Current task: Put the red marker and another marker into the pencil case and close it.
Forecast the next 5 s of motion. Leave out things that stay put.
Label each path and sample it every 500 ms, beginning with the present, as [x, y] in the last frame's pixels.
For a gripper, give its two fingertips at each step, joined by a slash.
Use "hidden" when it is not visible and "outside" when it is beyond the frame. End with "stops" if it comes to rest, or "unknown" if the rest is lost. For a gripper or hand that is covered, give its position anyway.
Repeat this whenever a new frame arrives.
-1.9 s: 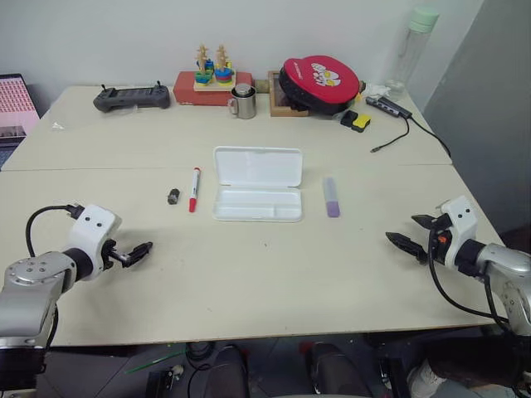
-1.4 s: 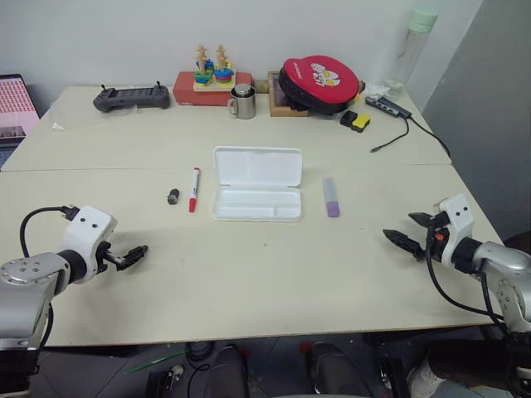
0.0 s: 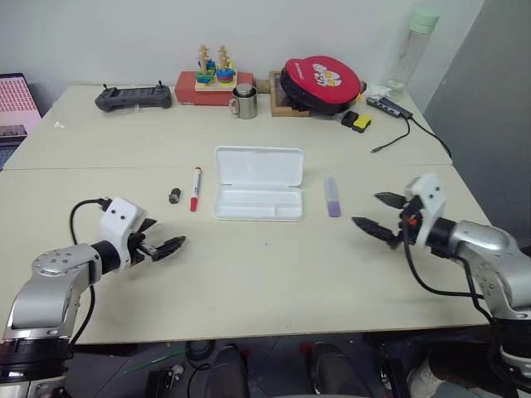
white plastic pencil case: [260, 184] [262, 183] [262, 183] [268, 183] [266, 196] [263, 210] stops
red and white marker: [196, 189] [198, 188] [198, 188] [198, 188] [199, 188] [199, 187] [199, 187] [201, 187] [207, 185] [207, 104] [249, 181]
left gripper: [186, 238]/[158, 221] [232, 229]/[212, 200] [238, 218]/[217, 192] [237, 215]/[216, 189] [216, 210]/[190, 193] [198, 207]/[168, 198] [214, 209]/[186, 201] [211, 205]/[192, 199] [201, 201]/[197, 199] [199, 133]/[191, 130] [233, 191]/[229, 184]
right gripper: [351, 218]/[373, 195] [278, 231]/[287, 201] [280, 231]/[285, 213] [279, 224]/[282, 215] [278, 237]/[279, 224] [271, 243]/[273, 218] [258, 205]/[269, 169] [258, 188]/[274, 151] [260, 185]/[275, 149] [282, 167]/[300, 129] [294, 176]/[313, 139]

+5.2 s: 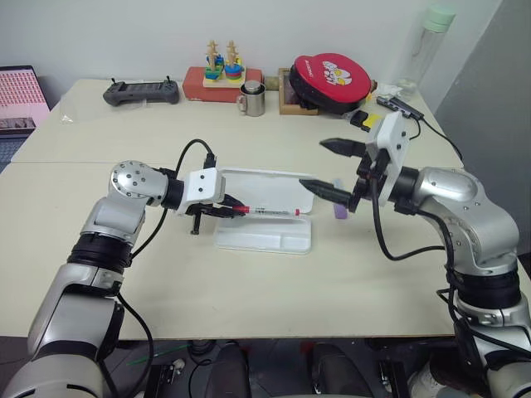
red and white marker: [266, 211] [266, 224] [264, 222] [265, 227] [265, 227] [262, 227] [263, 227] stops
purple-capped translucent marker: [339, 198] [339, 198] [335, 197] [335, 197] [341, 184] [257, 177] [245, 218] [239, 235] [241, 239] stops
left gripper: [246, 214]/[245, 206] [241, 224]/[246, 207] [282, 216]/[275, 177] [295, 206]/[280, 172] [297, 199]/[281, 166] [217, 239]/[197, 211] [204, 246]/[182, 220] [205, 249]/[182, 224] [201, 229]/[175, 209] [181, 201]/[151, 196] [192, 192]/[170, 191]
right gripper: [299, 180]/[319, 143] [300, 210]/[316, 172] [325, 201]/[347, 184] [325, 212]/[344, 200] [341, 197]/[351, 189] [268, 194]/[276, 180] [259, 228]/[265, 213] [252, 243]/[256, 226] [243, 235]/[250, 205] [224, 192]/[240, 154] [227, 190]/[244, 154]

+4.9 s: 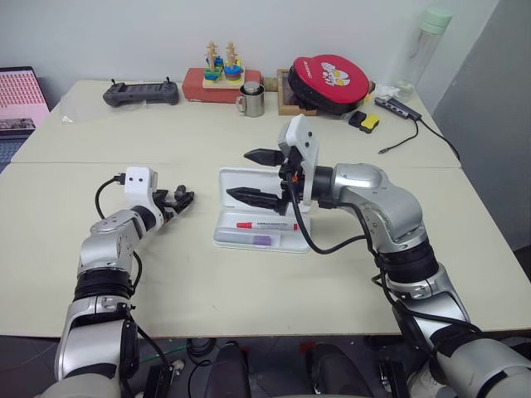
white plastic pencil case: [265, 210] [266, 210] [267, 210] [261, 210] [262, 210] [262, 210] [256, 211] [258, 211] [257, 223] [254, 232] [258, 231]
small dark grey sharpener: [180, 192] [182, 185] [185, 177] [294, 224] [290, 235] [288, 240] [285, 240] [285, 240] hidden hidden hidden
left gripper: [194, 193]/[168, 191] [191, 186]/[175, 184] [190, 179]/[182, 176] [295, 228]/[290, 220] [291, 240]/[288, 230] [297, 245]/[293, 227] [265, 211]/[249, 184] [202, 175]/[178, 155] [211, 194]/[189, 172] [220, 212]/[201, 188] [212, 205]/[184, 193]
right gripper: [226, 191]/[243, 155] [236, 184]/[254, 149] [248, 177]/[266, 143] [312, 206]/[329, 171] [306, 217]/[324, 182] [303, 226]/[320, 191] [293, 163]/[313, 137] [283, 172]/[276, 153] [276, 202]/[273, 191] [269, 226]/[268, 222] [301, 206]/[311, 194]

